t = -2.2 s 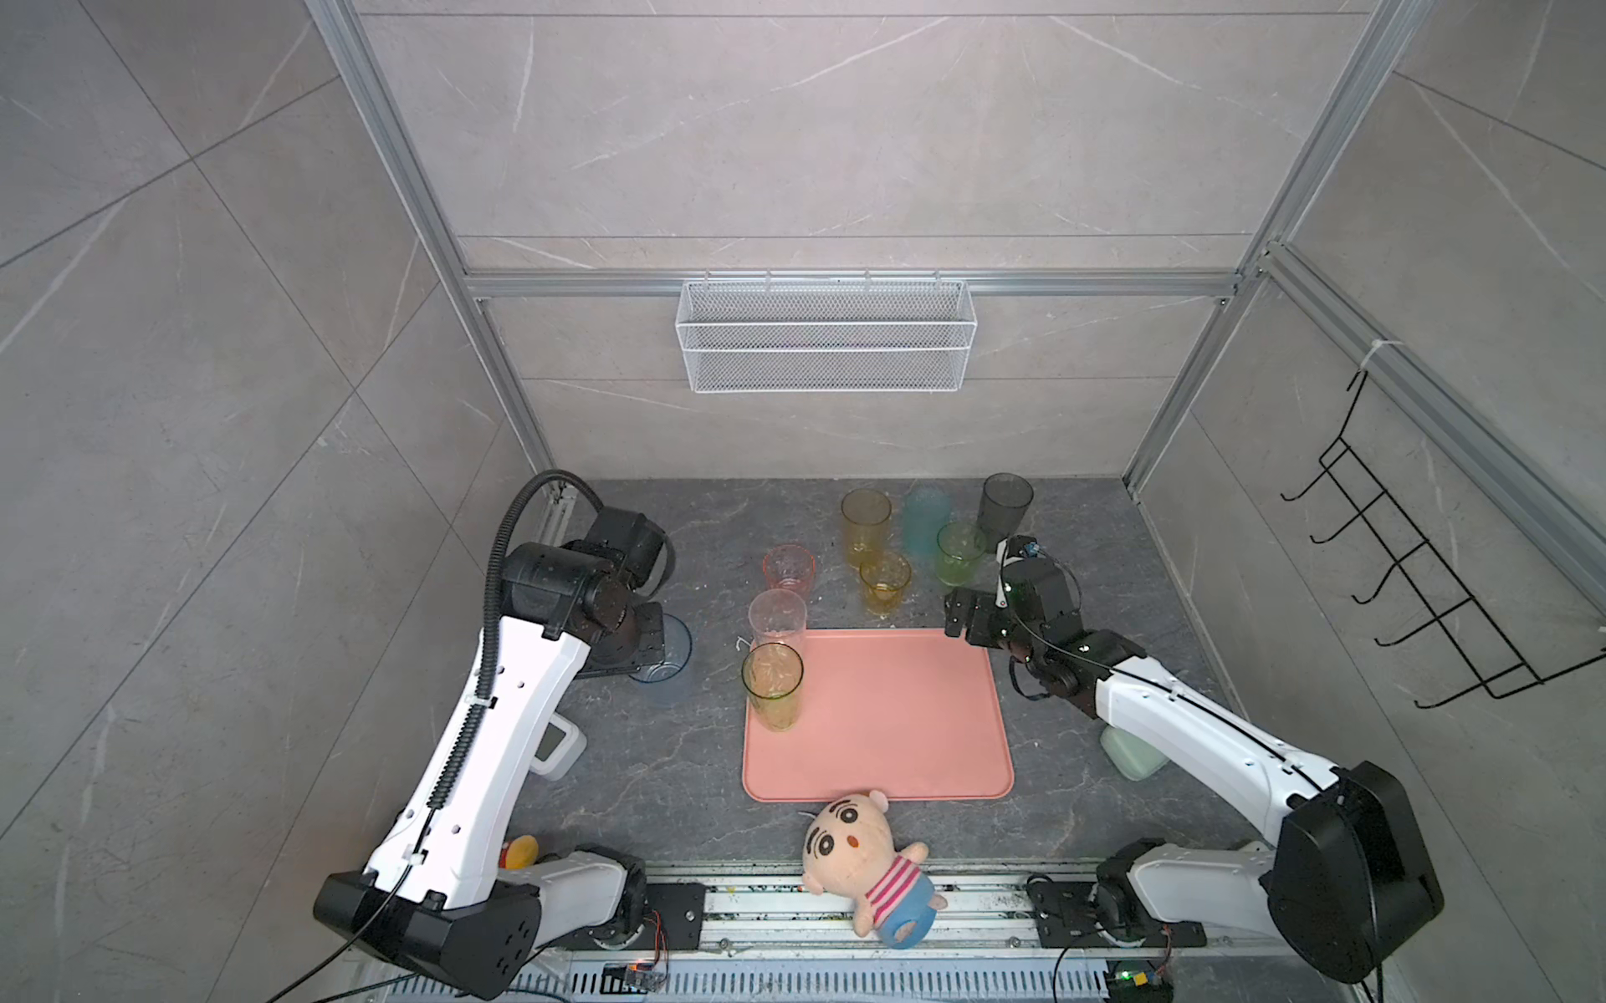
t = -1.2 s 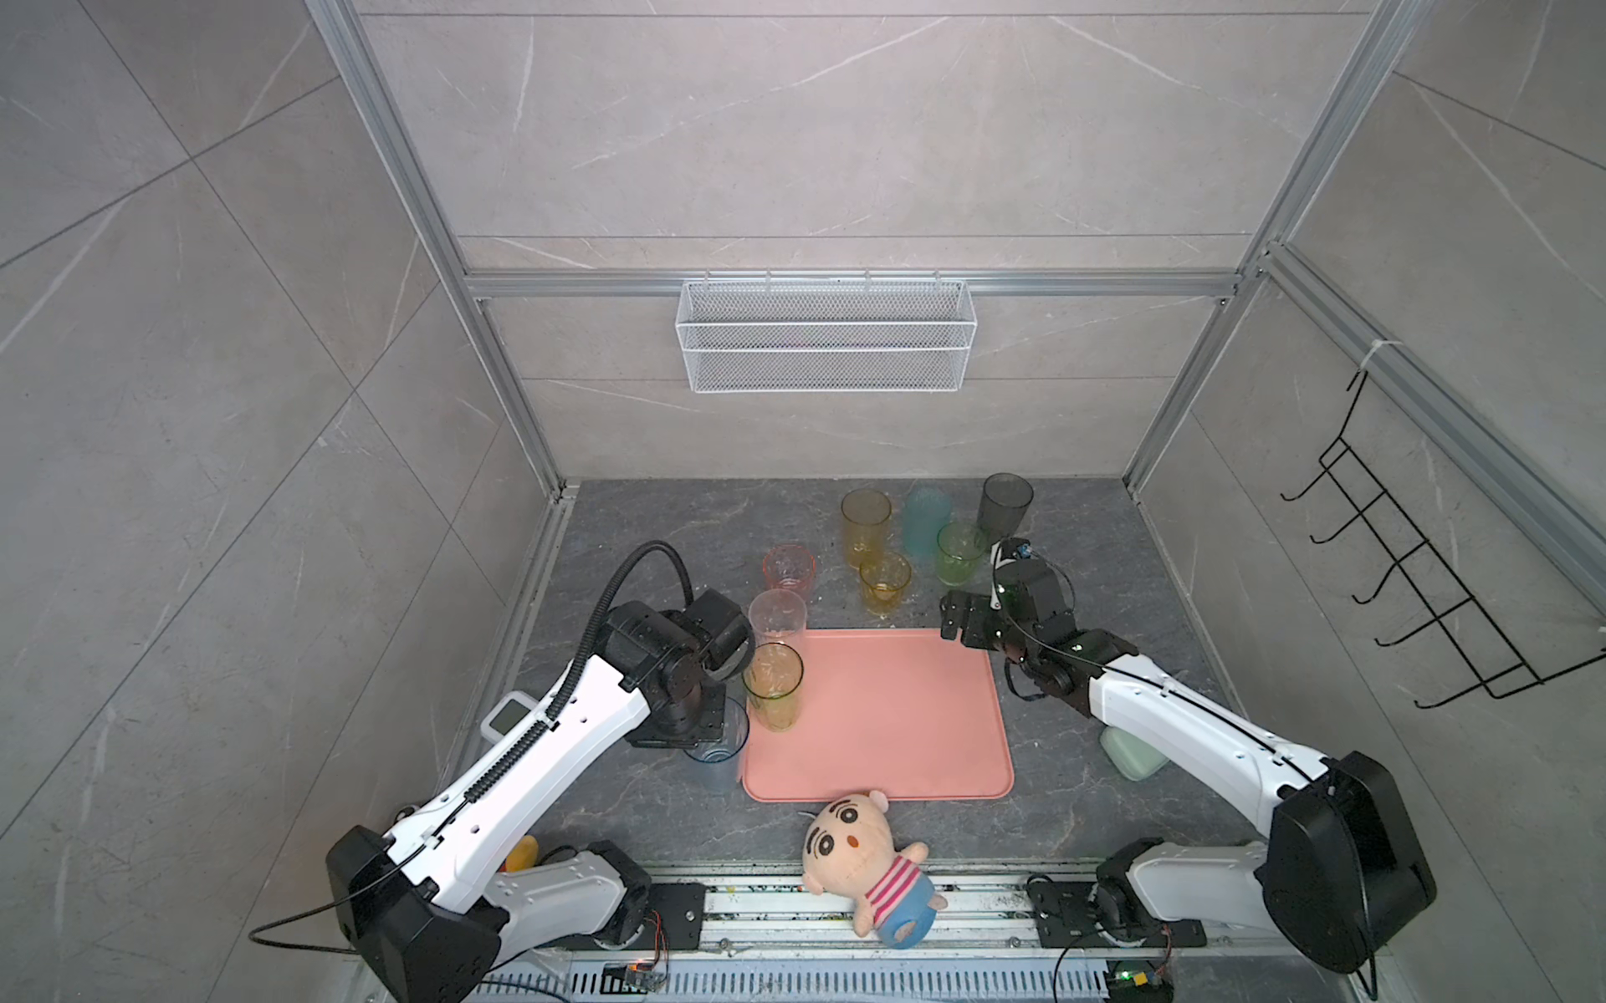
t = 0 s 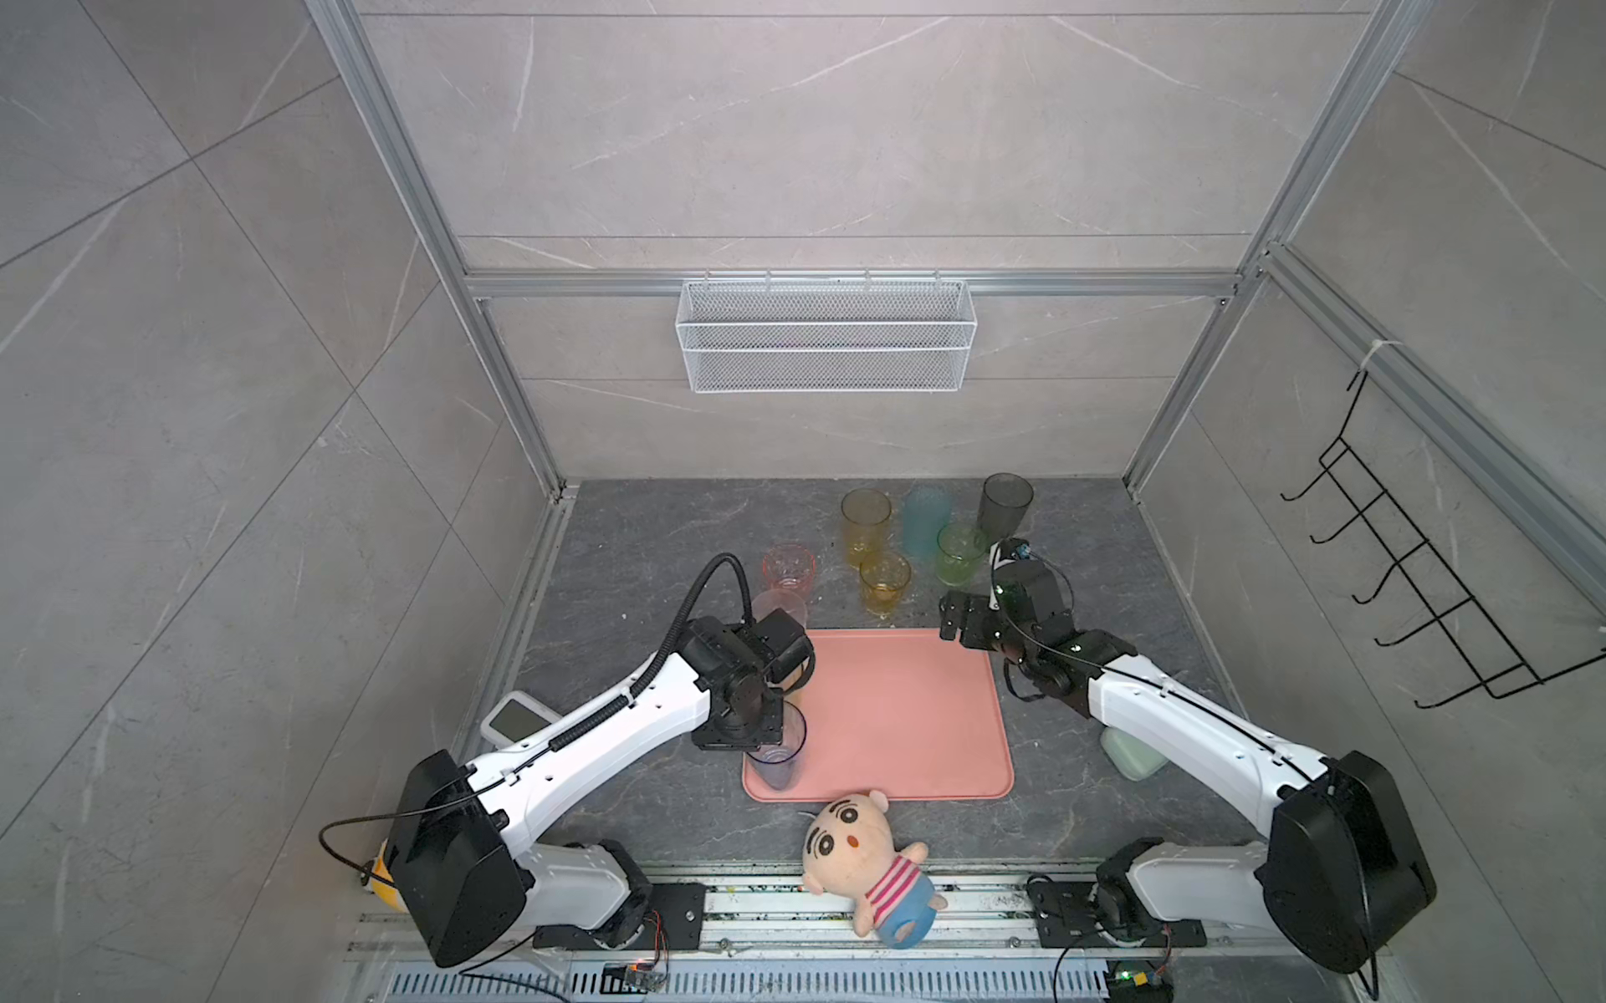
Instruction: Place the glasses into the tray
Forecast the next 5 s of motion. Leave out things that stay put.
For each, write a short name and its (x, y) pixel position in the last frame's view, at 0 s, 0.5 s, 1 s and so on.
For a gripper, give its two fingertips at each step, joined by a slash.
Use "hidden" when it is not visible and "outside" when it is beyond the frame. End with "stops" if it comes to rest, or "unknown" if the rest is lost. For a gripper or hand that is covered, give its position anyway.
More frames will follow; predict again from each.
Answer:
robot's left gripper: (744, 739)/(748, 739) (744, 740)/(748, 740) (735, 740)/(754, 740) (731, 711)/(765, 710) (701, 662)/(750, 661) (647, 634)/(709, 626) (643, 640)/(711, 636) stops
robot's right gripper: (940, 604)/(1000, 612) (940, 604)/(999, 612) (939, 606)/(998, 613) (939, 606)/(999, 613) (946, 603)/(1007, 611) (961, 574)/(1025, 585) (939, 533)/(1002, 546) (900, 493)/(962, 507) (877, 479)/(936, 495) (863, 487)/(910, 499) (855, 497)/(893, 505)

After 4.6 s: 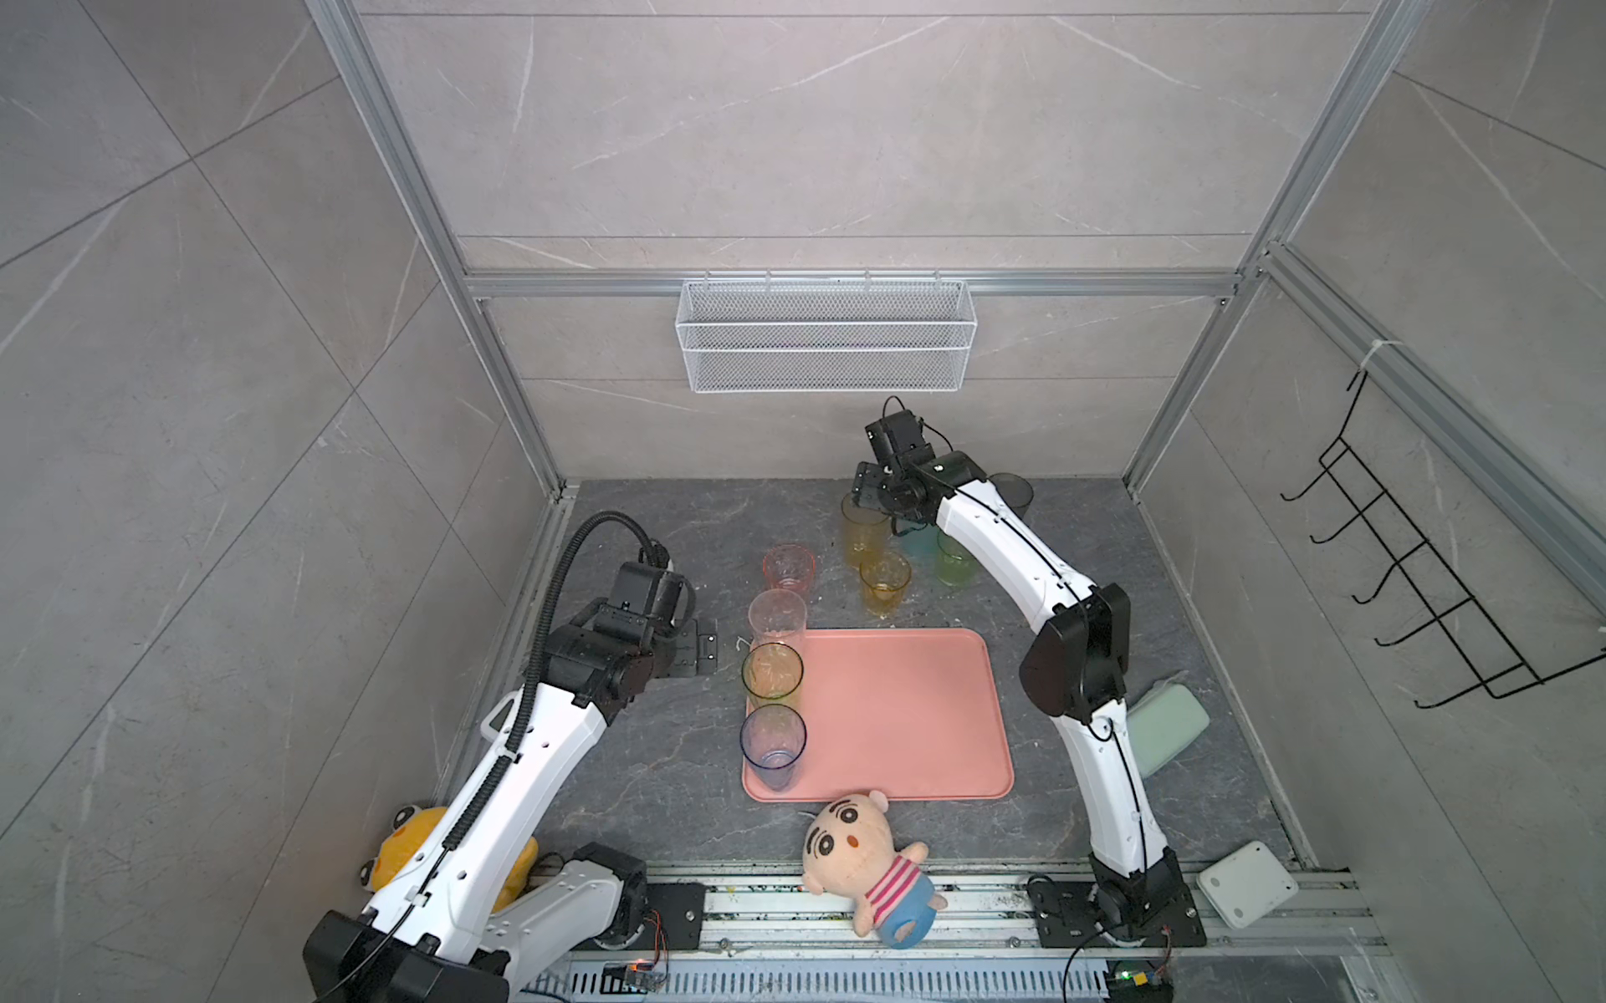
tall amber glass: (863, 527) (863, 527) (863, 527) (857, 527) (851, 519) (851, 519) (859, 511) (885, 541) (895, 591) (883, 617) (876, 629)
robot's right gripper: (859, 489)/(904, 500) (856, 500)/(893, 508) (860, 505)/(889, 511) (865, 513)/(882, 516) (871, 515)/(876, 516) (871, 517)/(874, 517) (888, 494)/(892, 494) (919, 536)/(923, 536) (927, 585)/(931, 585) (912, 607)/(916, 607) (902, 620)/(906, 620)

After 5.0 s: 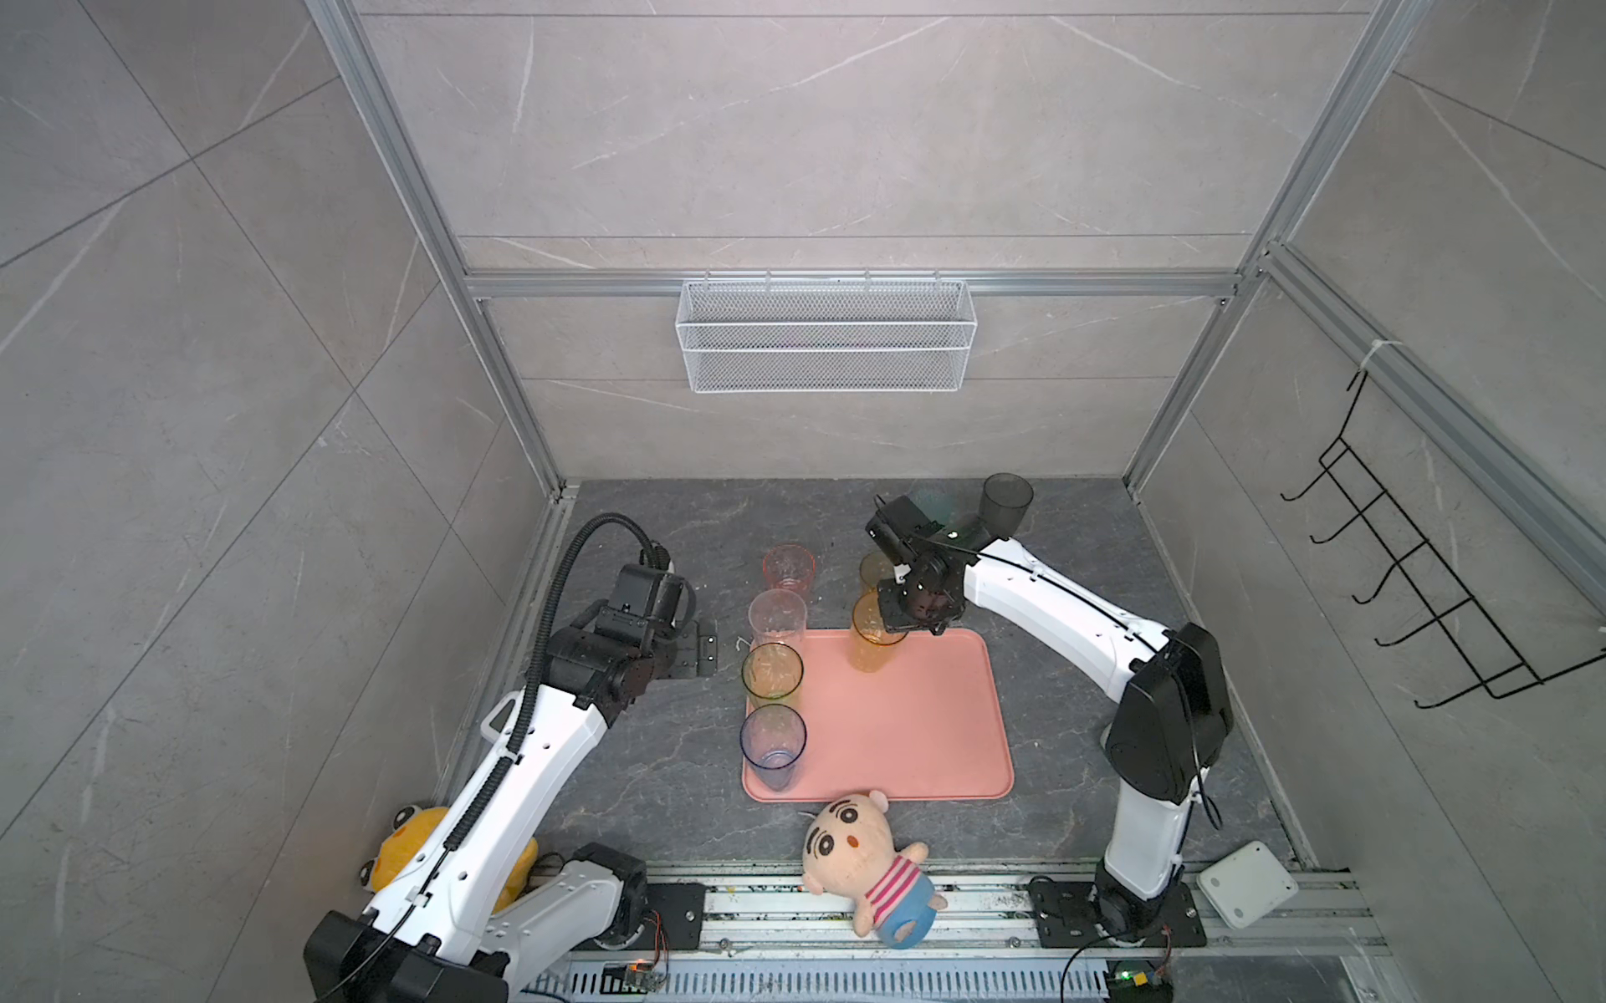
robot's right gripper: (902, 620)/(906, 620) (898, 623)/(902, 623) (884, 619)/(899, 617) (875, 592)/(899, 589) (889, 558)/(916, 555) (917, 537)/(944, 538) (908, 553)/(934, 554) (902, 568)/(926, 569) (902, 576)/(924, 577) (903, 581)/(914, 582) (914, 582)/(918, 583)

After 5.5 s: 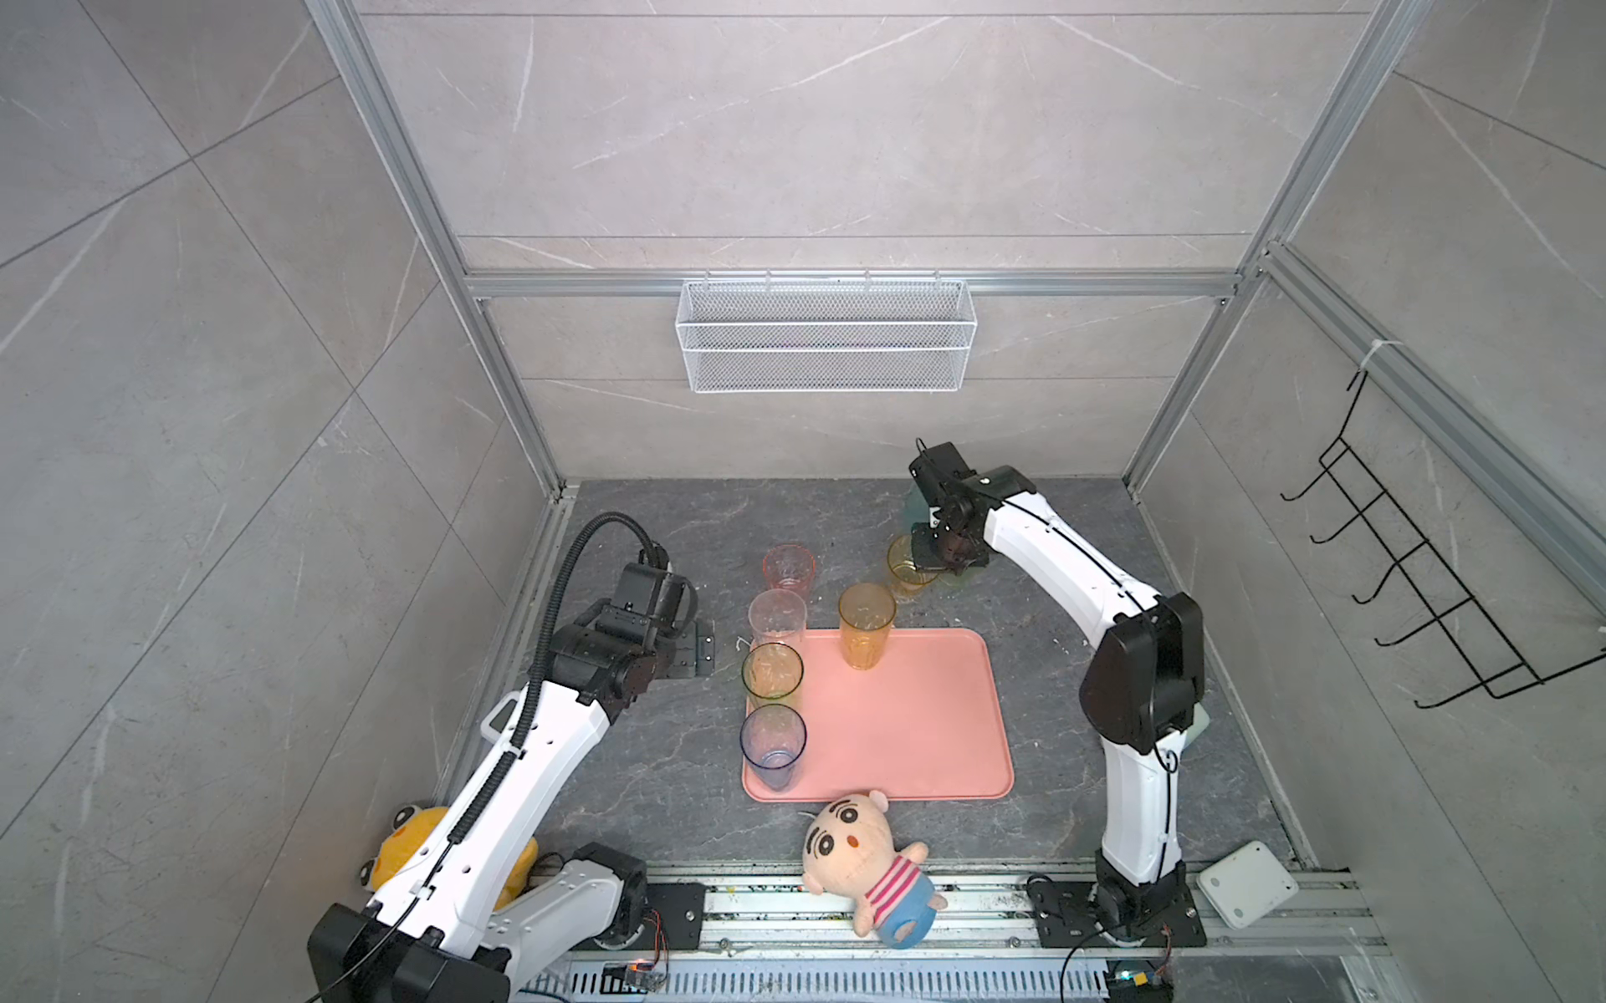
short amber glass: (911, 564) (939, 578) (941, 612) (924, 651) (896, 675) (876, 685) stops
robot's right gripper: (935, 565)/(939, 565) (964, 577)/(968, 577) (970, 608)/(975, 608) (950, 654)/(954, 653) (918, 669)/(922, 669) (899, 686)/(903, 685) (891, 685)/(895, 684) (891, 689)/(895, 688) (885, 686)/(899, 683) (886, 676)/(903, 673) (894, 657)/(913, 653)

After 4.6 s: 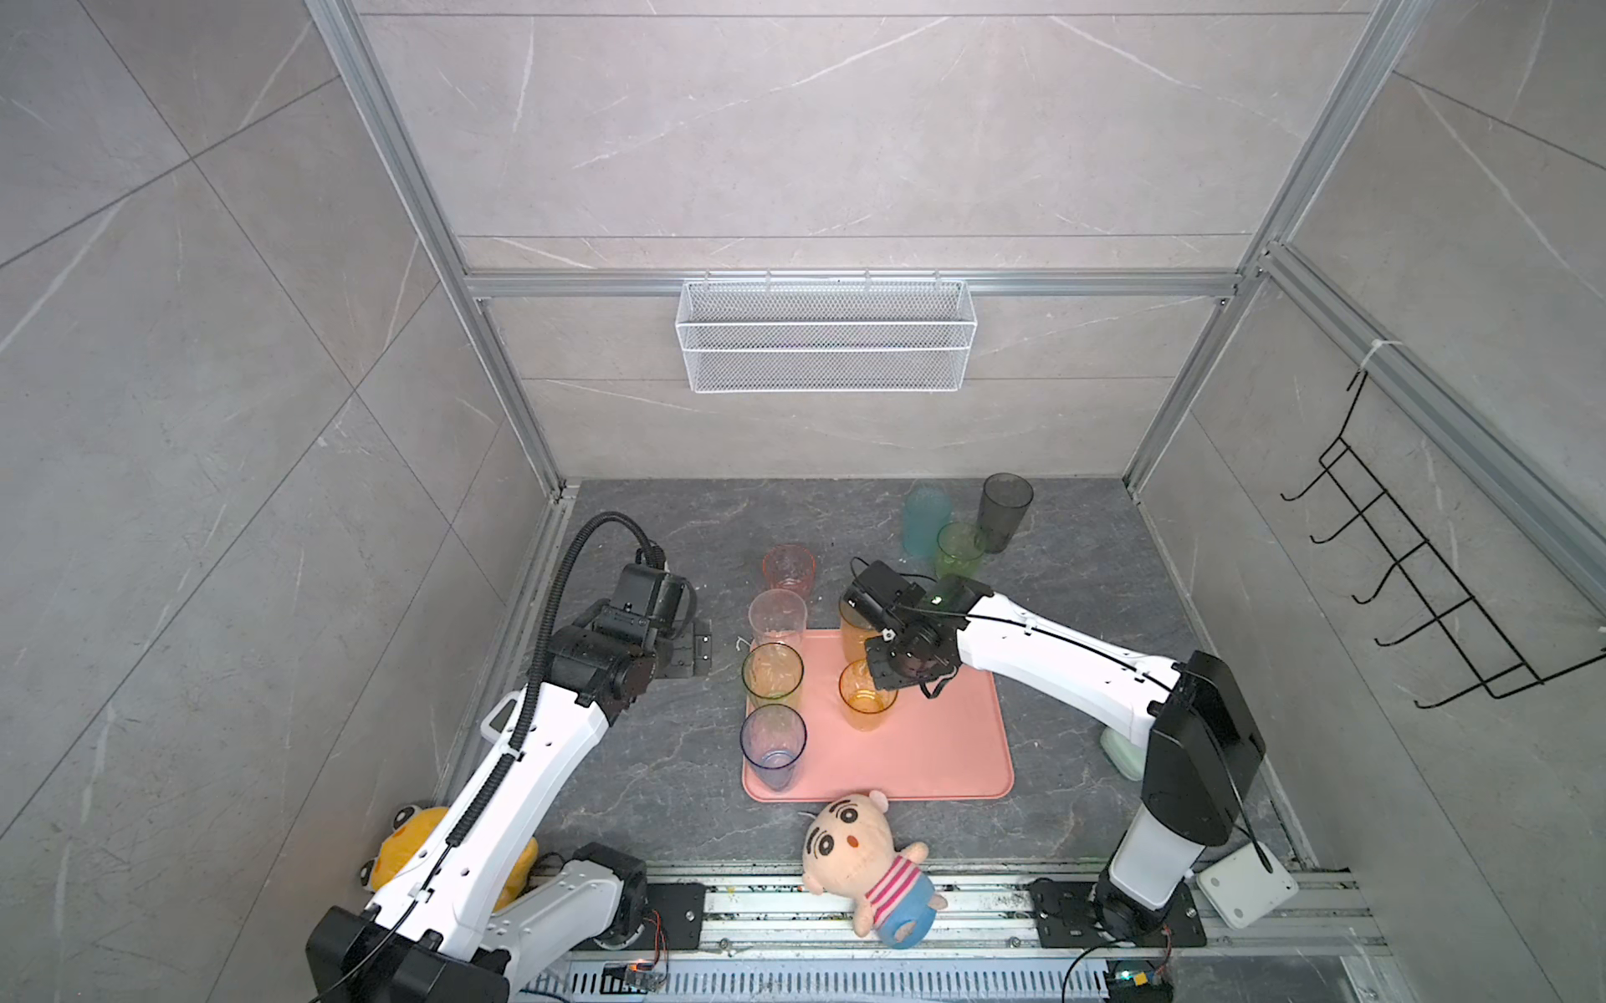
robot's right gripper: (887, 673)/(905, 669) (897, 651)/(918, 647) (918, 584)/(947, 579) (939, 520)/(973, 520) (942, 501)/(976, 505) (984, 494)/(1018, 507) (1004, 494)/(1038, 512) (1010, 498)/(1041, 516) (1015, 498)/(1036, 510) stops

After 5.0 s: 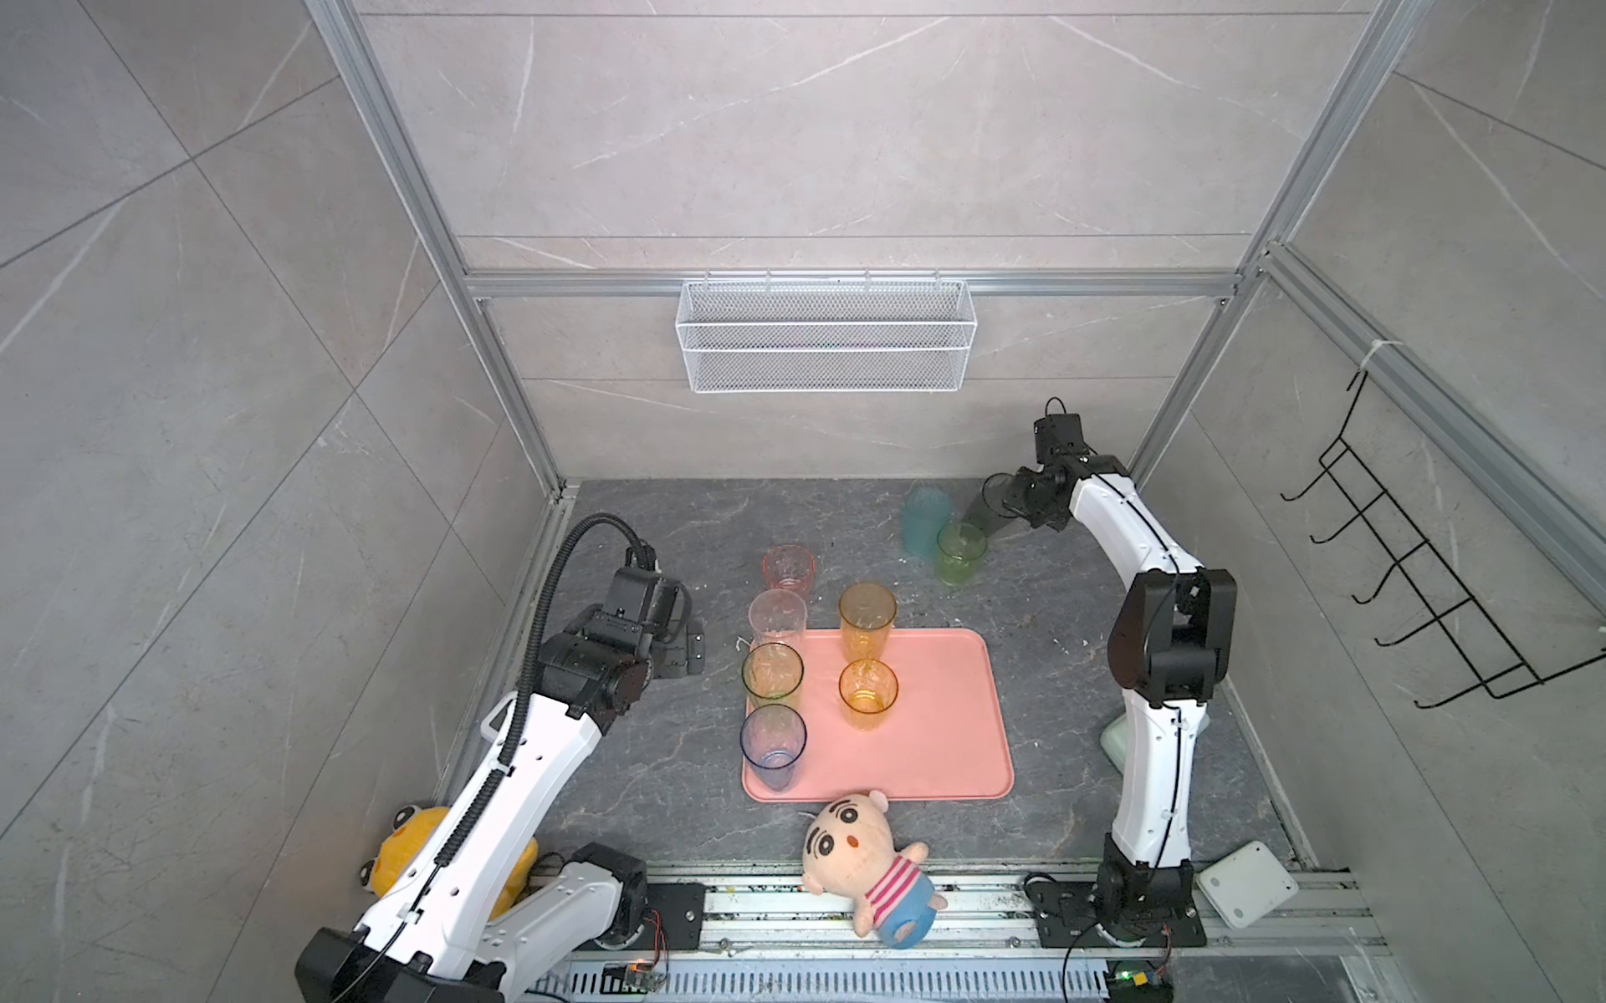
dark grey glass: (994, 507) (1006, 517) (1025, 535) (1011, 582) (994, 631) (976, 680) (932, 723) (897, 749) (880, 747) (870, 747) (866, 747)
robot's right gripper: (1021, 507)/(1025, 509) (1032, 519)/(1035, 521) (1055, 541)/(1058, 542) (1065, 575)/(1069, 576) (1049, 617)/(1053, 618) (1010, 671)/(1015, 670) (960, 719)/(964, 718) (921, 729)/(925, 728) (901, 730)/(905, 729) stops

